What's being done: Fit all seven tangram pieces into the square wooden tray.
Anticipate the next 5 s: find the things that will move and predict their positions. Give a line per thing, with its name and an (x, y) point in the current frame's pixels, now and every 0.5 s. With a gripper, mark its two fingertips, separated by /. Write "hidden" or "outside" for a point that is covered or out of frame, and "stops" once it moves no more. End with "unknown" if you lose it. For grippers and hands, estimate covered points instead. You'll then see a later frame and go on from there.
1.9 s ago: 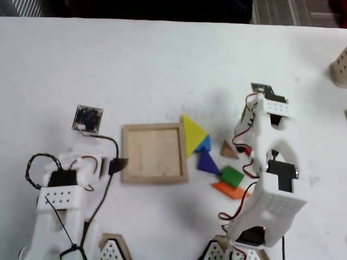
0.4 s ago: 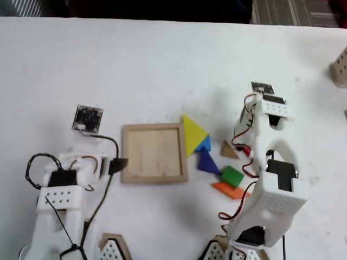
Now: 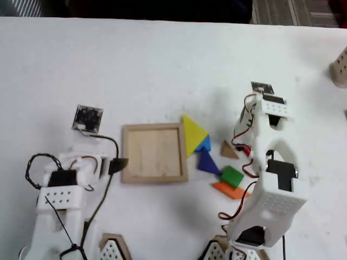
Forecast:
right gripper: (240, 148)/(268, 154) (241, 148)/(270, 153) (242, 146)/(271, 151) (242, 146)/(272, 151) (242, 145)/(273, 151) (241, 142)/(272, 150) (240, 137)/(270, 146) (237, 137)/(267, 148) (237, 142)/(266, 152) (237, 140)/(266, 151) (239, 143)/(268, 152)

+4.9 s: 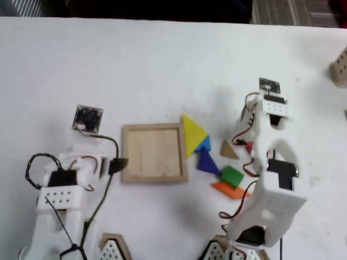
red triangle piece: (259, 151) (256, 150) (256, 150) (256, 150) (256, 149) (242, 145) (241, 145) (242, 147) (244, 149) (247, 150) (249, 151)
small brown triangle piece: (229, 151) (229, 151) (229, 151) (229, 151) (229, 151) (229, 151) (229, 151) (229, 151) (231, 152) (233, 155) (236, 157)
right gripper: (239, 143)/(268, 152) (240, 141)/(271, 151) (240, 141)/(270, 150) (240, 141)/(270, 150) (240, 141)/(267, 149) (226, 138)/(255, 141) (223, 134)/(254, 139) (224, 139)/(255, 144) (226, 143)/(256, 147) (229, 147)/(259, 148) (231, 150)/(262, 149)

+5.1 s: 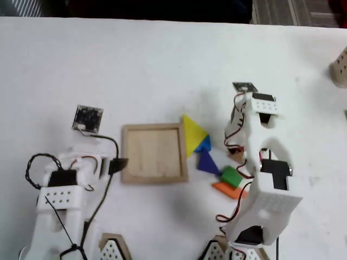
red triangle piece: (249, 151) (248, 151) (248, 150) (250, 150) (250, 150) (247, 148) (243, 145) (243, 143) (242, 142) (240, 140) (239, 139)
small brown triangle piece: (237, 157) (236, 157) (236, 157) (236, 157) (236, 157) (232, 163) stops
right gripper: (232, 151)/(262, 149) (227, 148)/(255, 144) (228, 147)/(255, 144) (230, 146)/(258, 143) (231, 147)/(259, 144) (231, 147)/(257, 144) (229, 138)/(256, 139) (230, 134)/(258, 138) (228, 132)/(255, 139) (225, 130)/(253, 139) (223, 130)/(251, 140)

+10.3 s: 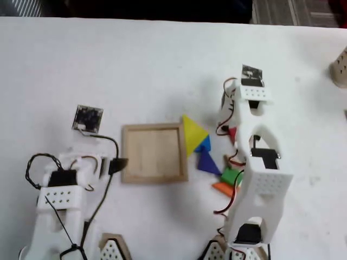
right gripper: (224, 129)/(256, 138) (225, 128)/(257, 139) (228, 128)/(256, 139) (228, 129)/(256, 139) (229, 128)/(256, 138) (228, 129)/(259, 139) (228, 128)/(258, 140) (225, 133)/(257, 145) stops

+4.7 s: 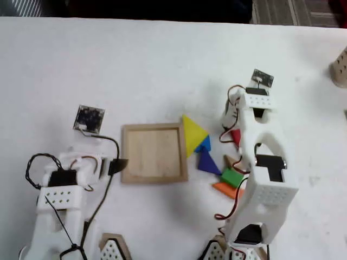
red triangle piece: (243, 138) (242, 138) (242, 138) (242, 139) (242, 138) (238, 138) (217, 137) (196, 137) (171, 142) (155, 148) (155, 147)
left gripper: (128, 161)/(89, 166) (128, 161)/(89, 166) (128, 161)/(89, 166) (128, 161)/(89, 166) (128, 161)/(89, 166) (127, 160)/(88, 166) (120, 154)/(83, 164) (113, 149)/(77, 163) (106, 145)/(71, 163) (99, 147)/(69, 163) (93, 154)/(74, 163)
right gripper: (226, 129)/(257, 145) (227, 129)/(255, 145) (227, 129)/(254, 144) (227, 129)/(254, 144) (228, 129)/(254, 143) (224, 129)/(249, 142) (201, 130)/(228, 139) (178, 132)/(206, 136) (155, 144)/(181, 139) (144, 155)/(167, 142) (152, 155)/(172, 144)

